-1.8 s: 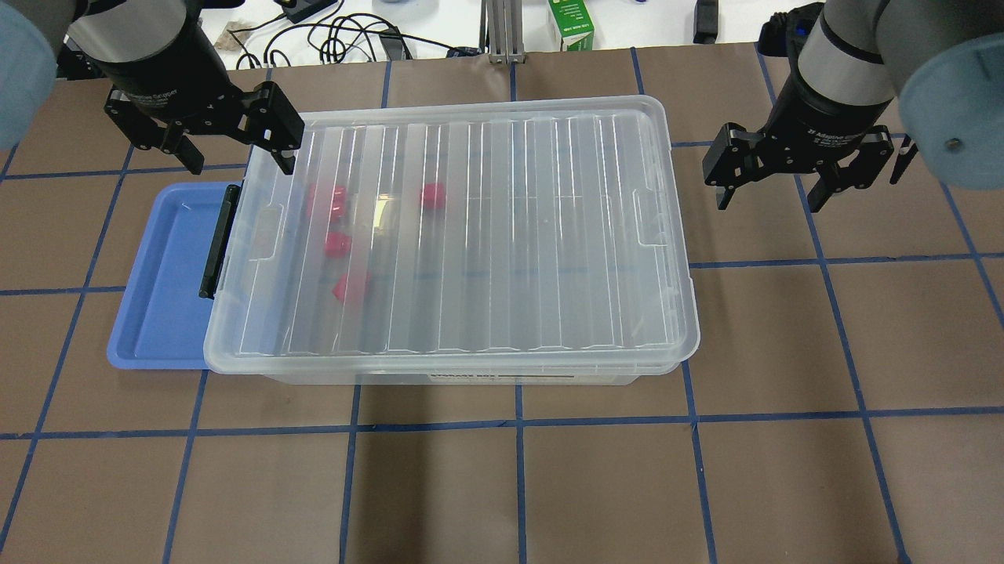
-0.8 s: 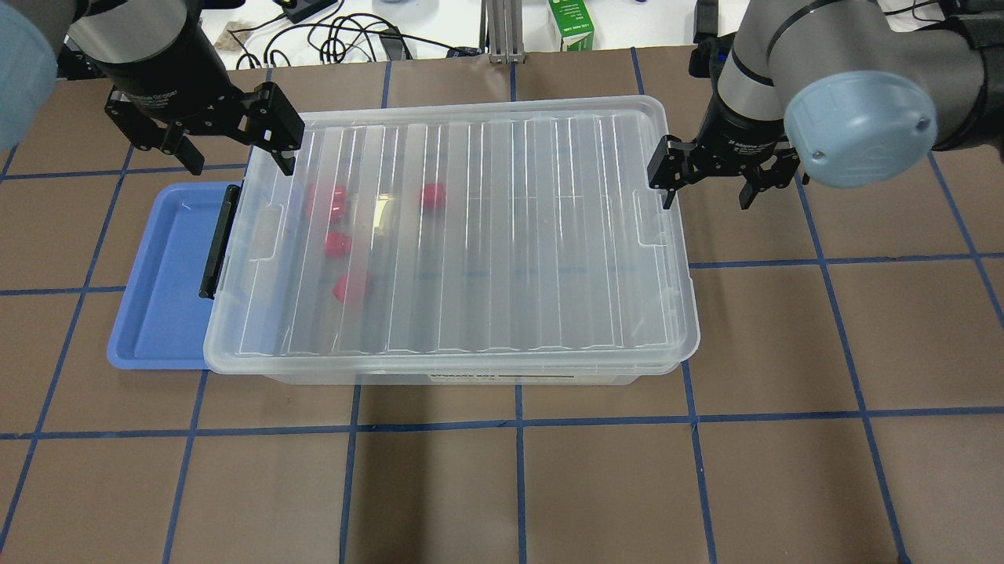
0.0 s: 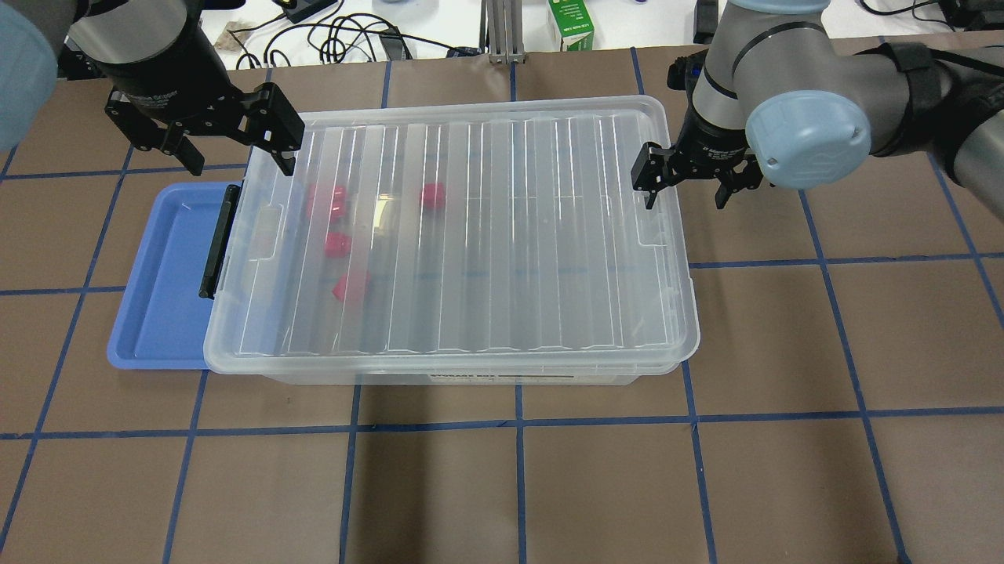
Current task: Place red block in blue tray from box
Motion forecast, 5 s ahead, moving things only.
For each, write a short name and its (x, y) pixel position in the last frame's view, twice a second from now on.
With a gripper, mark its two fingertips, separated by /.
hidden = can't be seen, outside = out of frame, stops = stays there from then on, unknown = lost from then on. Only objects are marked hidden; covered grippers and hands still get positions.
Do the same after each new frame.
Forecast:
clear plastic box lid: (457, 237) (465, 235) (479, 233) (493, 231) (498, 233) (500, 235) (506, 235) (522, 236) (548, 235) (575, 234) (596, 233)
robot's right gripper: (652, 205)/(717, 204) (658, 203)/(722, 202) (676, 196)/(741, 195) (697, 193)/(763, 191) (699, 198)/(766, 197) (704, 209)/(771, 206) (713, 213)/(781, 207) (729, 213)/(796, 203) (761, 211)/(828, 199) (788, 210)/(855, 197) (800, 211)/(868, 197)

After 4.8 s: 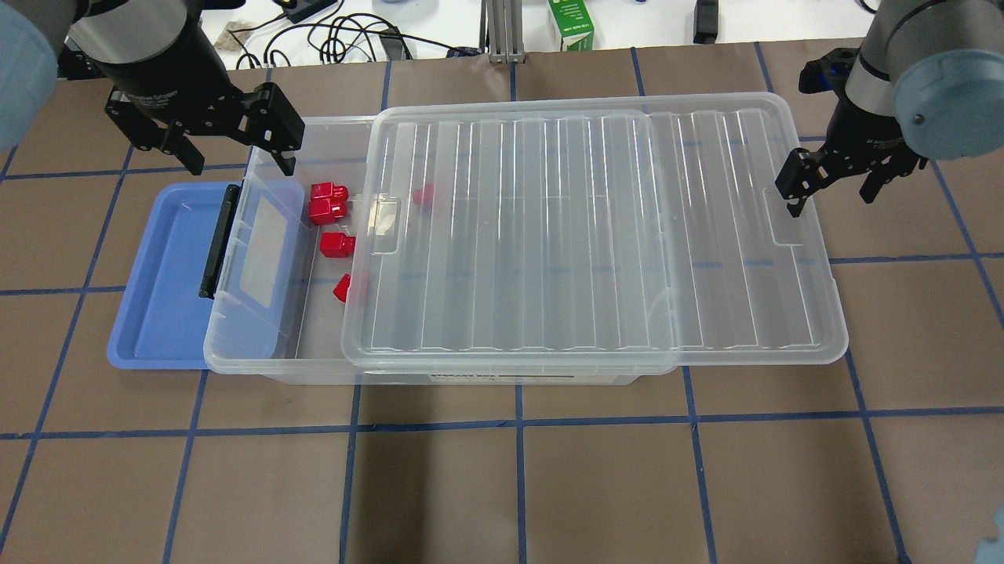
robot's left gripper: (205, 169)/(288, 168) (205, 169)/(288, 168) (207, 171)/(290, 171) (226, 190)/(303, 191) (257, 246)/(321, 250) (281, 271)/(340, 274) (293, 281)/(349, 284) (299, 288)/(353, 290) (303, 290)/(356, 292) stops
robot's right gripper: (796, 210)/(864, 197) (804, 212)/(872, 198) (806, 198)/(877, 184) (823, 185)/(908, 178) (803, 192)/(890, 188) (789, 199)/(876, 193) stops

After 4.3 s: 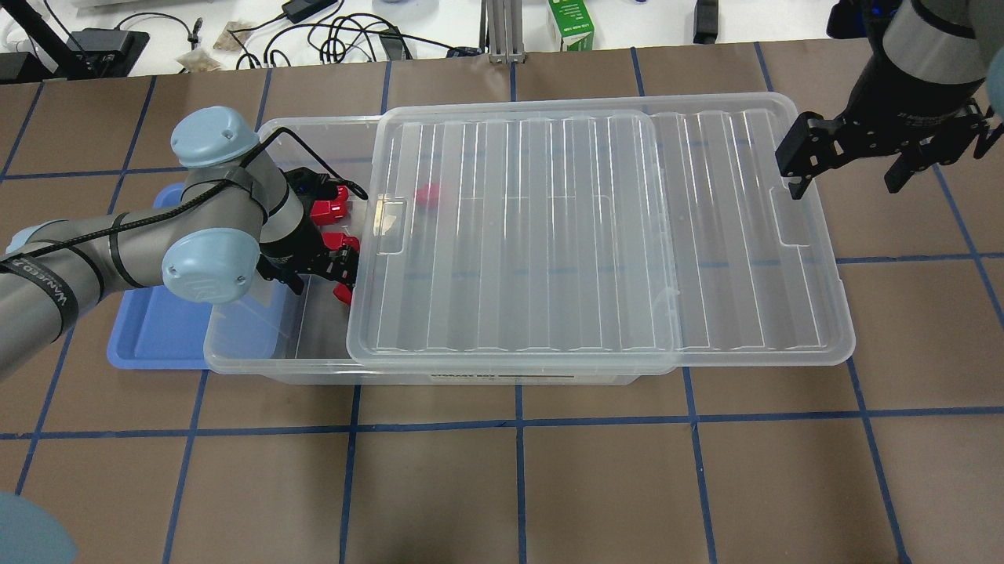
red block: (350, 288) (348, 288) (346, 288) (344, 288) (337, 285) (329, 275) (316, 251) (283, 214) (204, 189) (159, 201) (178, 231)
robot's left gripper: (304, 290)/(357, 292) (301, 294)/(353, 296) (310, 297)/(360, 296) (316, 297)/(361, 296) (328, 296)/(355, 295) (329, 288)/(347, 288) (314, 266)/(333, 266) (281, 228)/(302, 228) (181, 198)/(205, 199) (136, 223)/(156, 224) (168, 252)/(184, 255)
robot's right gripper: (795, 195)/(884, 188) (792, 197)/(881, 190) (793, 197)/(882, 190) (794, 197)/(882, 190) (794, 200)/(882, 193) (794, 199)/(882, 192) (794, 198)/(883, 191) (798, 199)/(886, 192) (832, 201)/(915, 200) (855, 203)/(932, 201) (845, 211)/(917, 207)

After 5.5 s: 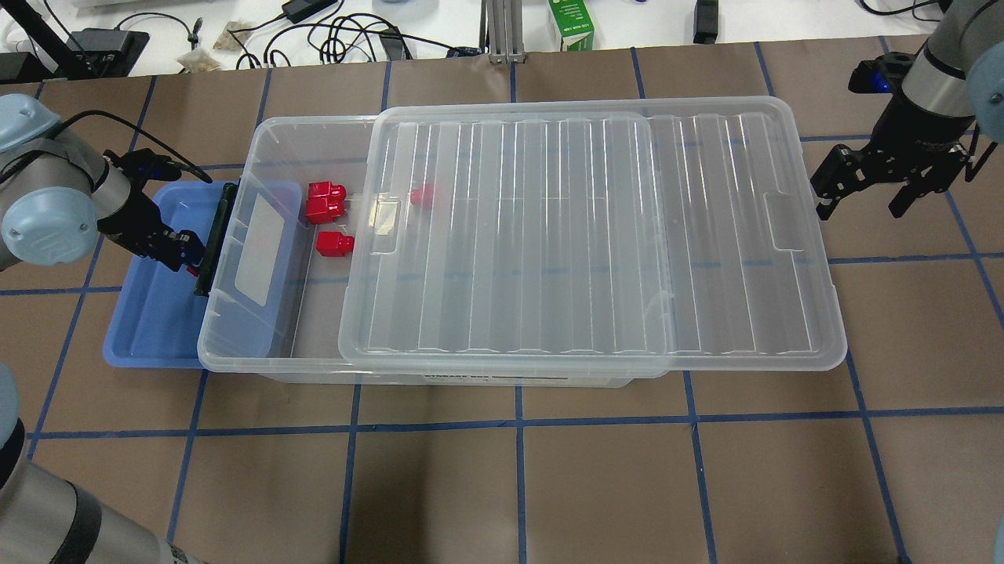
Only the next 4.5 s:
clear plastic box lid: (593, 237) (565, 237) (529, 238) (494, 240) (472, 241) (460, 241) stops
robot's left gripper: (182, 267)/(202, 270) (147, 236)/(196, 243) (122, 187)/(182, 196) (182, 169)/(254, 179) (201, 186)/(283, 194) (195, 171)/(279, 177) (202, 188)/(285, 193) (200, 191)/(284, 196) (200, 191)/(284, 196) (212, 207)/(294, 212)
robot's right gripper: (824, 214)/(892, 210) (792, 206)/(859, 201) (755, 204)/(822, 198) (719, 208)/(785, 202) (698, 211)/(765, 205) (692, 212)/(758, 206) (694, 194)/(762, 186) (707, 182)/(785, 175) (704, 194)/(785, 194) (710, 202)/(794, 202)

